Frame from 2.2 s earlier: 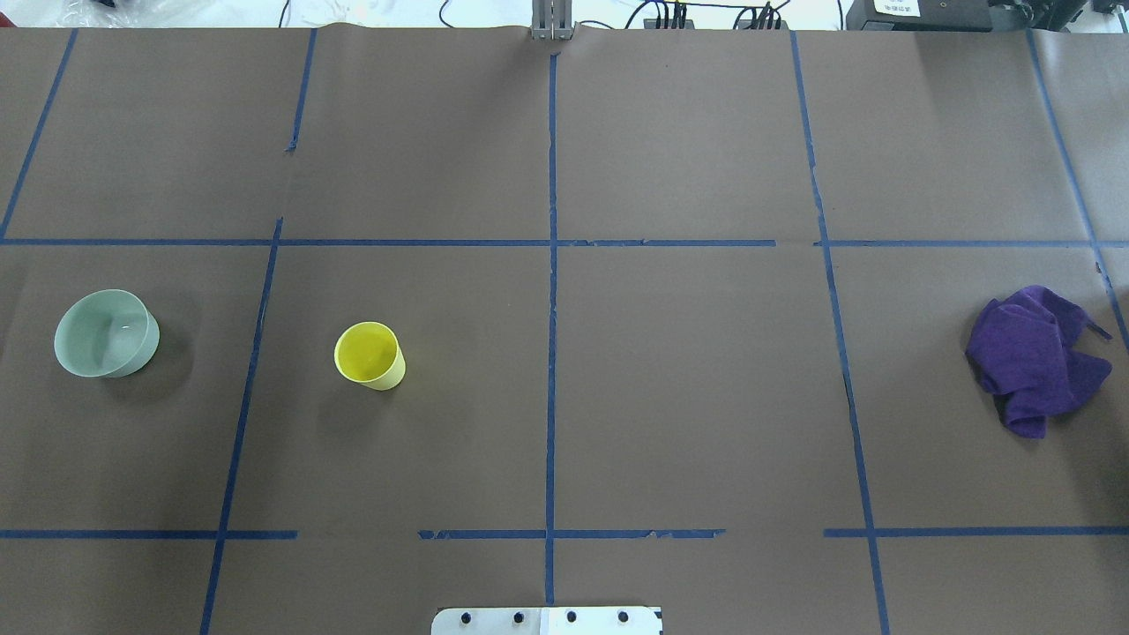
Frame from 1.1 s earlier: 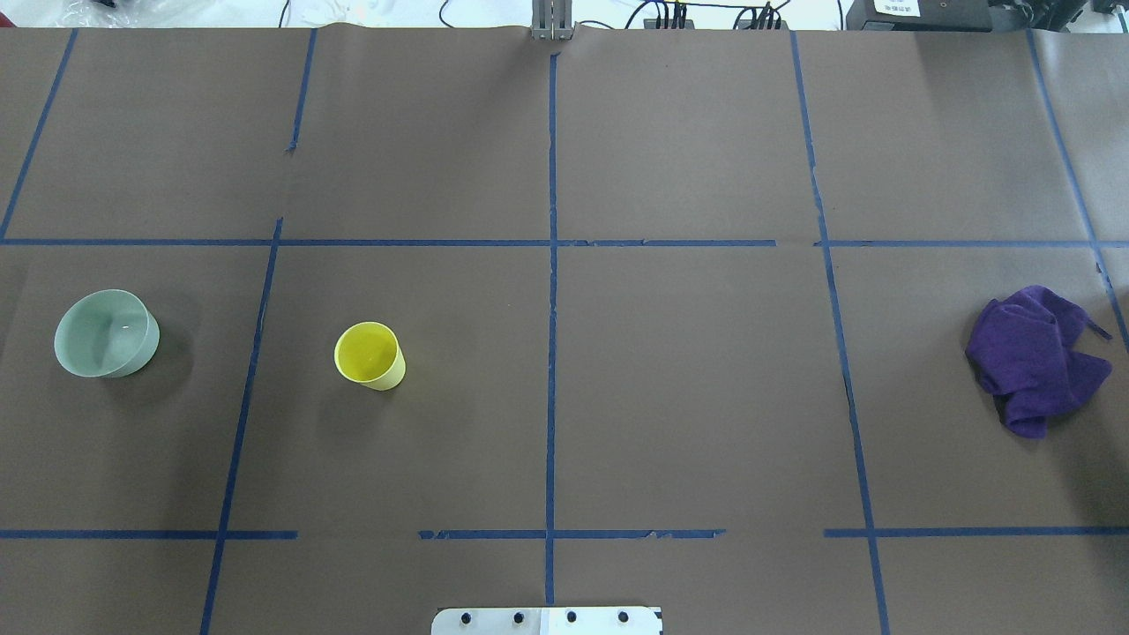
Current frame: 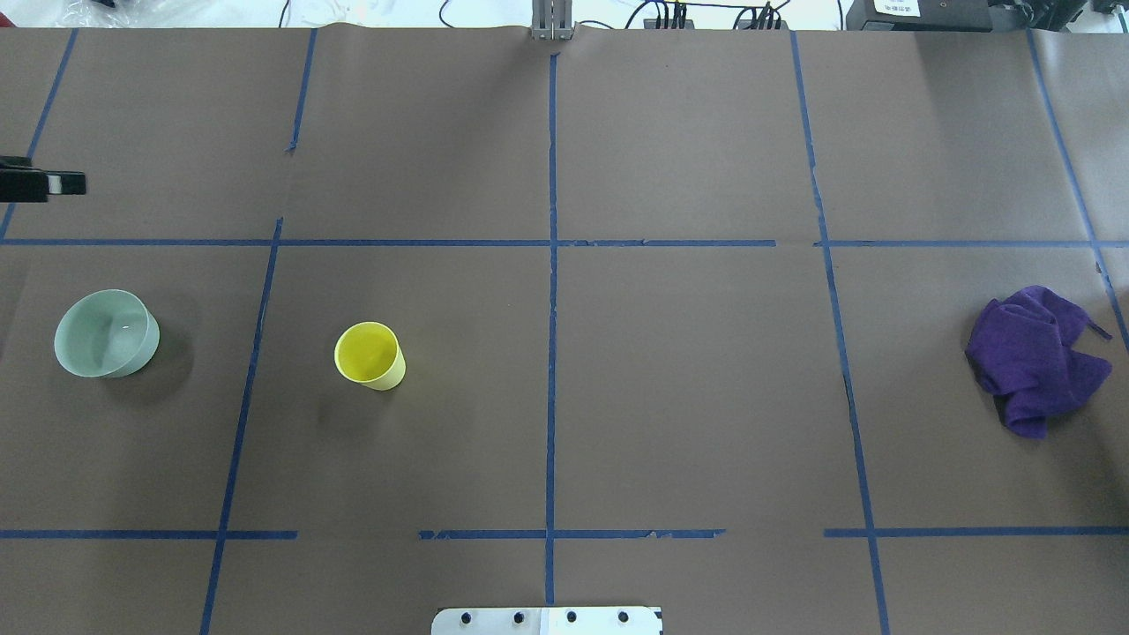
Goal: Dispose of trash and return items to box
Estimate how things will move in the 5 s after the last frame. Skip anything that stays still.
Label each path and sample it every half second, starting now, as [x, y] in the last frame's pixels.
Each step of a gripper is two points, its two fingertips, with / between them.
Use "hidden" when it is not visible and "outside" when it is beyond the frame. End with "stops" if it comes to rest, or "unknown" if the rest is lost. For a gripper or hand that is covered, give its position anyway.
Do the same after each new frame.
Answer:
yellow cup: [370, 356] [370, 356] [370, 356] [372, 360] [374, 365] [314, 297] [95, 218] hidden hidden hidden hidden
robot's left gripper: [23, 162]/[73, 179] [162, 253]/[220, 243] [264, 315]/[318, 299] [310, 363]/[363, 349] [342, 374]/[353, 371] [297, 307]/[299, 307] [83, 208]/[85, 209] outside outside outside outside

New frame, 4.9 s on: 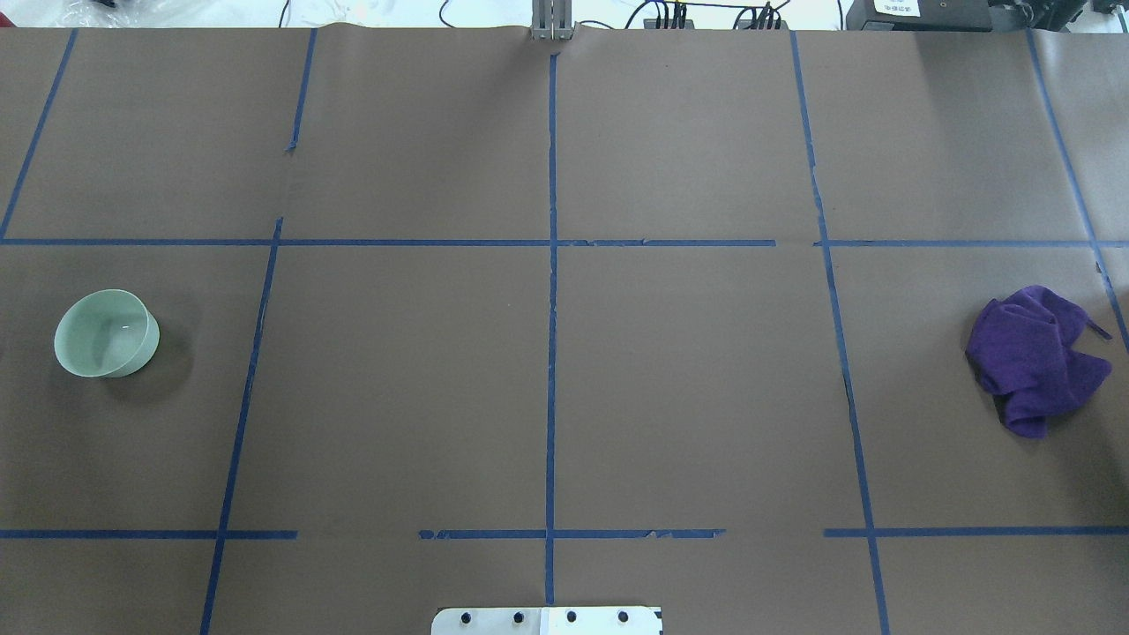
purple cloth: [1036, 358] [1036, 358] [1036, 358] [1036, 358] [1036, 358] [1034, 359] [1044, 331] [1058, 298] hidden hidden hidden
robot's left gripper: outside outside outside outside outside outside outside outside outside outside outside/[43, 211]
robot's right gripper: outside outside [1116, 214]/outside [1034, 281]/[1092, 262] [1012, 322]/[1063, 302] [1012, 334]/[1030, 324] [1033, 315]/[1035, 313] outside outside outside outside

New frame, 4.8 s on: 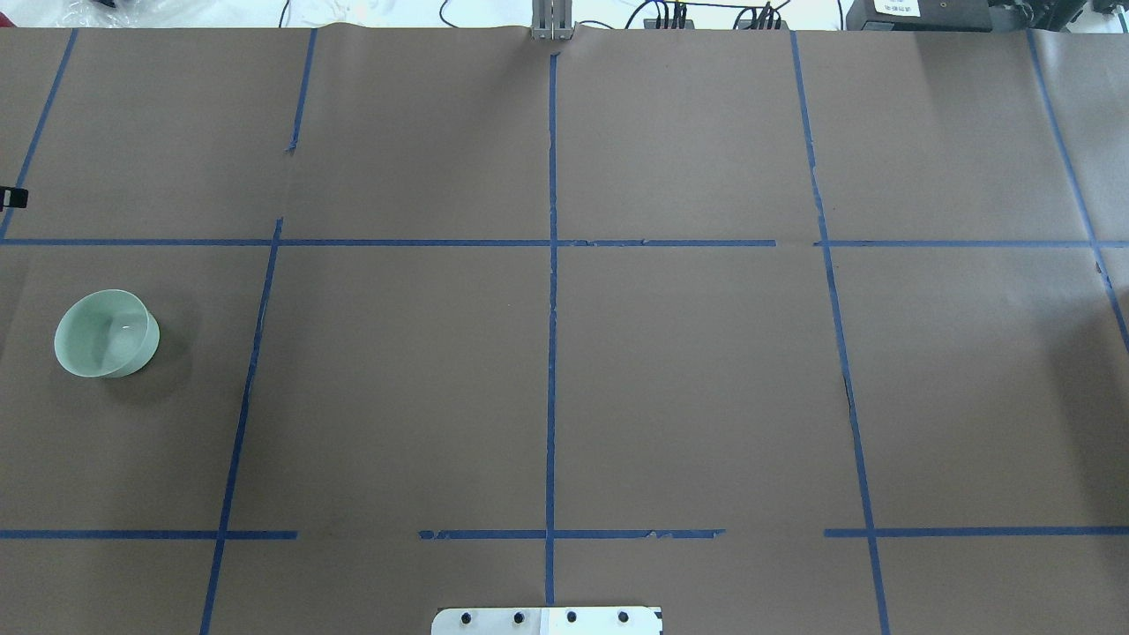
pale green bowl: [106, 333] [106, 333] [106, 333] [109, 338] [103, 344] [62, 339] hidden hidden hidden hidden hidden
robot's left gripper: outside/[21, 199] [7, 241]/[65, 252] [22, 308]/[68, 315] [53, 333]/[74, 337] [78, 338]/[79, 339] outside outside outside outside outside outside

